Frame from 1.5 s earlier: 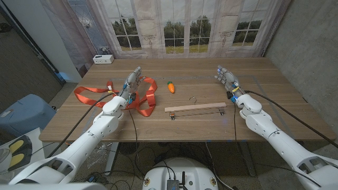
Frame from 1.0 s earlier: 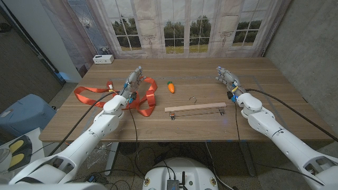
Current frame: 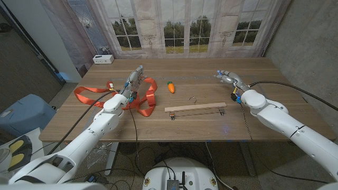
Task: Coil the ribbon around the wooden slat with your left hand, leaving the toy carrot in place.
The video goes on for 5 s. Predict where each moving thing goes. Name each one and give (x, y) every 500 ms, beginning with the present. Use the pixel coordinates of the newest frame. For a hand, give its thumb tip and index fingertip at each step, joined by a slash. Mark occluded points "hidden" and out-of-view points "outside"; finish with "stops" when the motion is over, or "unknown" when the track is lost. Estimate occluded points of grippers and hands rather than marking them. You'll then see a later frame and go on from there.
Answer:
left robot hand: (145, 77)/(142, 66) (146, 77)/(143, 67) (147, 78)/(144, 68) (148, 80)/(145, 69) (149, 82)/(145, 71) (149, 83)/(145, 72) (149, 83)/(144, 72) (148, 83)/(143, 73) stops
right robot hand: (214, 76)/(218, 72) (214, 81)/(217, 75) (213, 85)/(216, 77) (214, 91)/(215, 81) (216, 96)/(215, 86) (216, 101)/(213, 90) (214, 105)/(210, 94) (211, 107)/(208, 98) (210, 107)/(207, 99) (209, 107)/(206, 101) (209, 107)/(206, 102)

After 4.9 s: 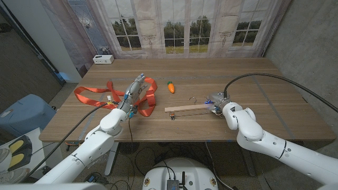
wooden clip hanger: (196, 109) (196, 110) (196, 110) (198, 111) (203, 109) (207, 104) (209, 100) (211, 98) (212, 96) (212, 92) (212, 90)
left robot hand: (146, 85)/(143, 74) (146, 85)/(142, 74) (145, 86)/(142, 74) (147, 82)/(142, 74) (149, 79)/(139, 76) (149, 83)/(135, 78) (151, 85)/(136, 80) (154, 87)/(139, 81) (157, 89)/(142, 82) (160, 90)/(146, 84) (161, 91)/(147, 84)
right robot hand: (209, 107)/(206, 102) (210, 107)/(207, 102) (211, 106)/(208, 101) (213, 106)/(209, 101) (219, 103)/(215, 98) (223, 99)/(219, 93) (225, 96)/(222, 90) (227, 95)/(223, 88) (228, 92)/(224, 85) (228, 88)/(224, 81) (228, 85)/(223, 78)

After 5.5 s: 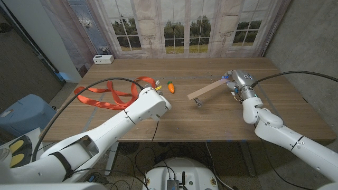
wooden clip hanger: (212, 88) (211, 88) (210, 87) (209, 86) (208, 86) (208, 85) (204, 84) (198, 81) (191, 79) (185, 76) (184, 74)
red ribbon with spool: (121, 97) (121, 97) (121, 97) (121, 97) (122, 93) (122, 89) (123, 85) (125, 79) (129, 74) (133, 70) (136, 69)
left robot hand: (161, 92)/(147, 85) (157, 93)/(145, 87) (150, 91)/(139, 84) (149, 96)/(139, 92) (147, 79)/(137, 72) (144, 63)/(135, 53) (146, 48)/(136, 37) (150, 36)/(141, 23) (157, 24)/(148, 10) (165, 18)/(156, 3) (171, 16)/(163, 1)
right robot hand: (228, 83)/(223, 77) (227, 82)/(222, 77) (226, 82)/(221, 76) (224, 82)/(220, 75) (224, 82)/(219, 75) (223, 81)/(219, 75) (219, 81)/(215, 73) (212, 79)/(209, 72) (205, 77)/(202, 69) (198, 76)/(196, 67) (196, 74)/(194, 66)

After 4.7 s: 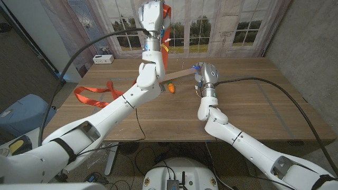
wooden clip hanger: (183, 75) (184, 73) (184, 71) (186, 69) (190, 65) (195, 60) (203, 55) (211, 50) (219, 48) (223, 48) (220, 49)
red ribbon with spool: (135, 69) (137, 69) (139, 69) (142, 72) (144, 76) (145, 81) (145, 84) (148, 83) (150, 82) stops
toy carrot: (171, 87) (171, 87) (171, 87) (171, 87) (171, 87) (171, 87) hidden hidden hidden hidden (177, 96)
left robot hand: (168, 16)/(160, 1) (173, 17)/(166, 1) (179, 18)/(171, 2) (186, 23)/(180, 8) (194, 33)/(189, 19) (198, 48)/(194, 35) (198, 64)/(192, 52) (195, 75)/(188, 63) (187, 80)/(181, 70) (176, 81)/(170, 72) (164, 76)/(156, 67)
right robot hand: (196, 75)/(194, 66) (196, 74)/(195, 65) (196, 72)/(196, 64) (198, 71)/(198, 62) (200, 69)/(202, 61) (205, 65)/(208, 57) (213, 61)/(217, 53) (222, 58)/(226, 51) (229, 58)/(234, 50) (232, 58)/(236, 50) (230, 58)/(233, 51)

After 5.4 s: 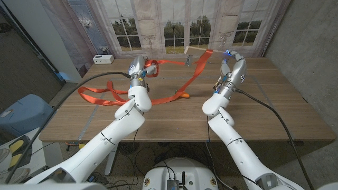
wooden clip hanger: (213, 52) (202, 60) (194, 66) (189, 70) (185, 72) (185, 71) (187, 67) (194, 61) (202, 58) (208, 55) (212, 53)
red ribbon with spool: (148, 82) (147, 79) (147, 75) (148, 72) (149, 69) (153, 68) (157, 69) (161, 73) (163, 78) (165, 82) (166, 84)
left robot hand: (156, 67)/(147, 58) (152, 53)/(144, 42) (154, 36)/(147, 24) (160, 23)/(155, 11) (169, 14)/(163, 2) (179, 11)/(171, 0) (190, 18)/(180, 6) (200, 34)/(189, 23) (205, 53)/(197, 43) (205, 72)/(196, 62) (199, 83)/(189, 74)
right robot hand: (224, 60)/(228, 52) (217, 64)/(218, 55) (210, 69)/(210, 60) (204, 70)/(203, 62) (200, 70)/(199, 63) (199, 70)/(198, 63) (201, 68)/(201, 61) (207, 65)/(209, 58) (214, 63)/(218, 56) (221, 61)/(225, 54) (227, 60)/(231, 52)

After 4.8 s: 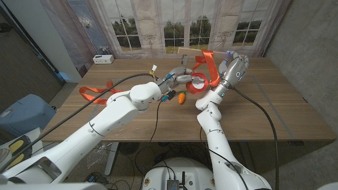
wooden clip hanger: (210, 54) (215, 52) (220, 50) (222, 49) (218, 49) (207, 53) (195, 63) (188, 70) (186, 74) (185, 77) (182, 81)
red ribbon with spool: (166, 83) (165, 84) (165, 83) (164, 81) (161, 79) (156, 77) (153, 74) (151, 72) (151, 73) (150, 76) (149, 81)
left robot hand: (203, 81)/(193, 71) (193, 87)/(183, 79) (180, 91)/(171, 84) (165, 86)/(156, 80) (153, 72)/(143, 67) (147, 55)/(136, 49) (147, 42)/(135, 35) (148, 33)/(136, 26) (150, 32)/(137, 25) (149, 40)/(137, 32) (144, 51)/(135, 43)
right robot hand: (225, 60)/(229, 53) (230, 59)/(234, 51) (235, 58)/(239, 51) (236, 58)/(241, 50) (233, 56)/(237, 48) (223, 60)/(227, 51) (212, 66)/(214, 57) (205, 71)/(205, 63) (202, 74)/(202, 66) (199, 77)/(199, 69) (196, 81)/(196, 74)

